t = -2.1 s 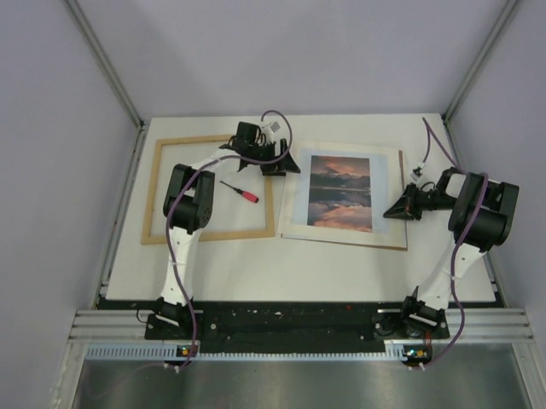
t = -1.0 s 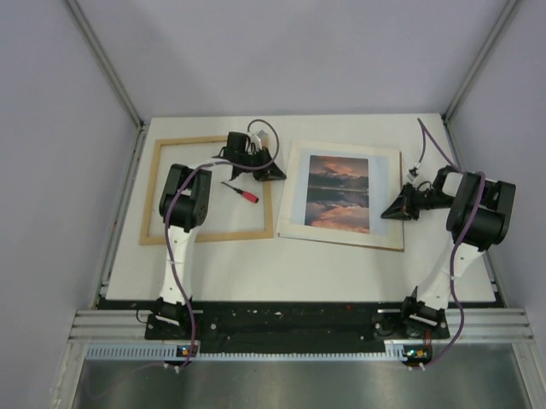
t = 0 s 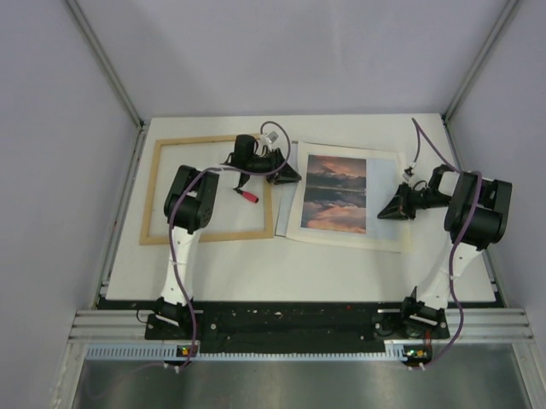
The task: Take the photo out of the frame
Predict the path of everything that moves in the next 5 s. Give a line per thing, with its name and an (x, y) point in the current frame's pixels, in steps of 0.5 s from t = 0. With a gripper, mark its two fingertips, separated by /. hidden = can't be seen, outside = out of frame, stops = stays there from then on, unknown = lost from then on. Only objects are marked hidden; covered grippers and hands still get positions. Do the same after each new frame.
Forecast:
robot's left gripper: (299, 180)/(301, 178) (294, 184)/(298, 181) (292, 186)/(298, 184) (290, 190)/(298, 186) (288, 193)/(297, 189) (288, 193)/(298, 189) (290, 194)/(299, 190) (291, 194)/(300, 191) stops
robot's right gripper: (377, 217)/(378, 217) (377, 217)/(377, 217) (377, 217)/(377, 217) (376, 217)/(377, 217) (373, 213)/(378, 216) (390, 211)/(402, 213) (411, 209)/(424, 213) (401, 202)/(409, 207) (398, 205)/(403, 211) (405, 209)/(408, 215) (408, 209)/(410, 215)

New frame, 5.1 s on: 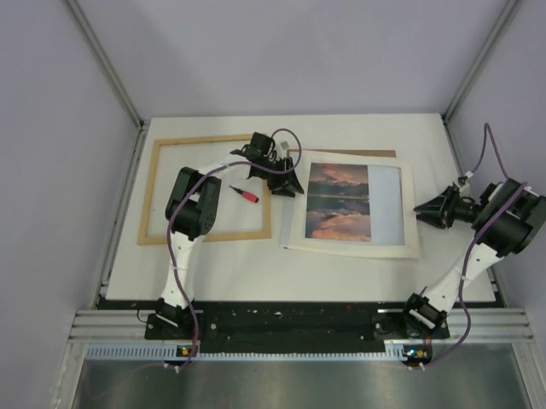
cream mat with clear sheet: (355, 204) (358, 205) (358, 205) (359, 205) (360, 206) (361, 207) (364, 208) (368, 207) (375, 194) (383, 154) (373, 96)
sunset landscape photo: (343, 202) (347, 203) (347, 203) (348, 203) (348, 204) (349, 204) (352, 205) (356, 205) (355, 205) stops
robot's left gripper: (295, 195)/(303, 192) (299, 196)/(307, 193) (299, 196)/(307, 193) (300, 196)/(308, 193) (300, 196)/(308, 193) (301, 196)/(309, 192) (303, 196)/(311, 192) (309, 195)/(316, 192) (307, 195)/(320, 190) (294, 191)/(306, 185) (237, 150)/(244, 143)
robot's right gripper: (414, 210)/(415, 216) (413, 214)/(415, 222) (422, 213)/(428, 220) (412, 212)/(419, 219) (413, 213)/(419, 221) (410, 230)/(416, 239) (410, 228)/(413, 234) (407, 227)/(408, 229) (421, 205)/(421, 205) (408, 146)/(408, 146) (383, 93)/(383, 93)

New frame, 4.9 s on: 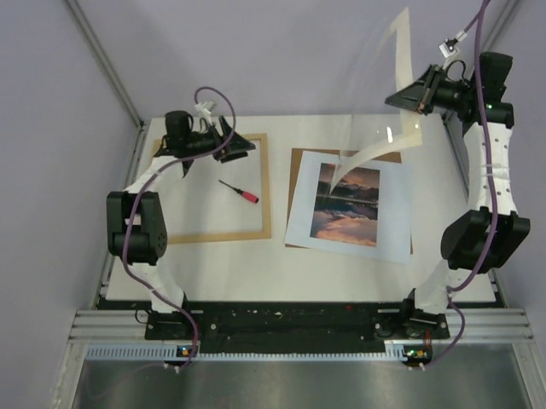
cream mat with clear sheet: (375, 107) (330, 118) (277, 153) (225, 188) (214, 194) stops
robot's left gripper: (247, 153)/(254, 146) (186, 149)/(192, 140) (156, 158)/(162, 149) (125, 163)/(133, 155) (128, 169)/(136, 160) (128, 168)/(136, 159) (189, 143)/(203, 145) (288, 173)/(302, 175) (307, 181)/(323, 185) (309, 189)/(326, 193) (310, 189)/(327, 193)
robot's right gripper: (384, 101)/(384, 101) (320, 73)/(320, 73) (279, 94)/(279, 94) (255, 200)/(255, 200) (252, 193)/(254, 195) (262, 183)/(276, 186) (352, 143)/(369, 147) (397, 182)/(411, 191) (407, 189)/(419, 198) (403, 186)/(412, 195) (404, 187)/(411, 197)

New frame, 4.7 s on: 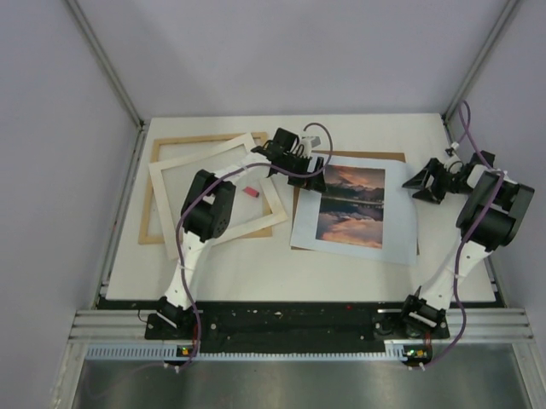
robot's left gripper: (310, 189)/(327, 193) (313, 190)/(328, 194) (315, 190)/(331, 192) (315, 190)/(331, 191) (314, 189)/(331, 189) (314, 189)/(331, 188) (314, 189)/(331, 188) (308, 189)/(324, 187) (292, 170)/(309, 169) (287, 185)/(306, 187) (287, 184)/(306, 187)
robot's right gripper: (403, 186)/(412, 195) (400, 188)/(405, 199) (421, 216)/(431, 224) (412, 249)/(421, 256) (418, 261)/(430, 266) (424, 226)/(438, 234) (424, 178)/(438, 185) (415, 170)/(435, 177) (408, 199)/(430, 206) (407, 200)/(428, 207) (398, 197)/(417, 204)

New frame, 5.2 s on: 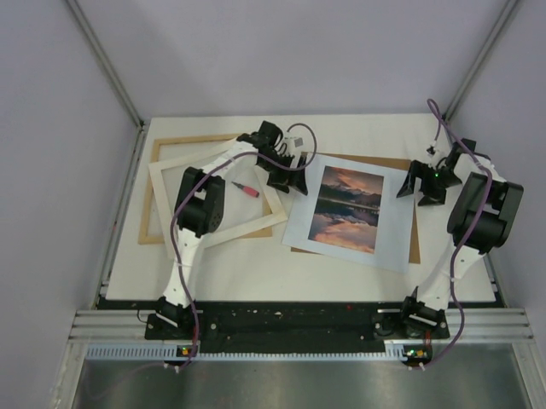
robot's left gripper: (288, 192)/(306, 194) (291, 209)/(307, 207) (294, 213)/(308, 207) (296, 212)/(308, 204) (304, 206)/(312, 198) (302, 207)/(310, 199) (299, 209)/(307, 201) (298, 210)/(306, 203) (298, 211)/(300, 209) (304, 199)/(304, 199) (312, 180)/(312, 180)
robot's right gripper: (397, 197)/(416, 204) (395, 198)/(414, 205) (395, 199)/(413, 206) (399, 200)/(414, 207) (397, 203)/(409, 211) (406, 209)/(416, 216) (411, 209)/(421, 218) (408, 208)/(415, 217) (408, 209)/(415, 217) (412, 211)/(421, 218) (415, 206)/(432, 216)

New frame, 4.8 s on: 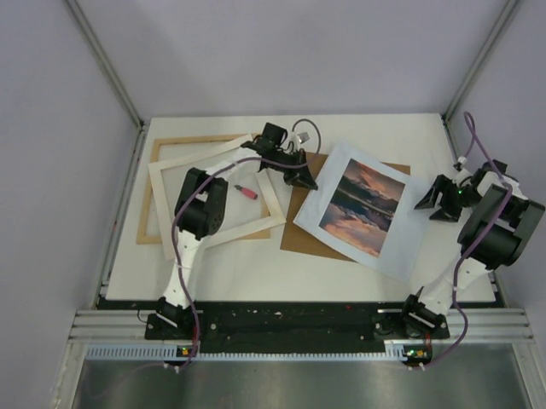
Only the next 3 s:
sunset landscape photo: (367, 208) (323, 189) (303, 204) (301, 206) (311, 207) stops
brown backing board: (351, 209) (351, 209) (351, 209) (352, 207) (356, 200) stops
robot's left gripper: (316, 187)/(316, 187) (278, 158)/(278, 158) (248, 191)/(248, 191) (243, 198)/(251, 193) (251, 213)/(267, 207) (218, 161)/(242, 162) (158, 151)/(192, 156)
robot's right gripper: (415, 208)/(428, 217) (415, 204)/(432, 216) (391, 207)/(410, 210) (384, 223)/(405, 226) (393, 196)/(415, 200) (405, 183)/(433, 185) (421, 155)/(459, 151)

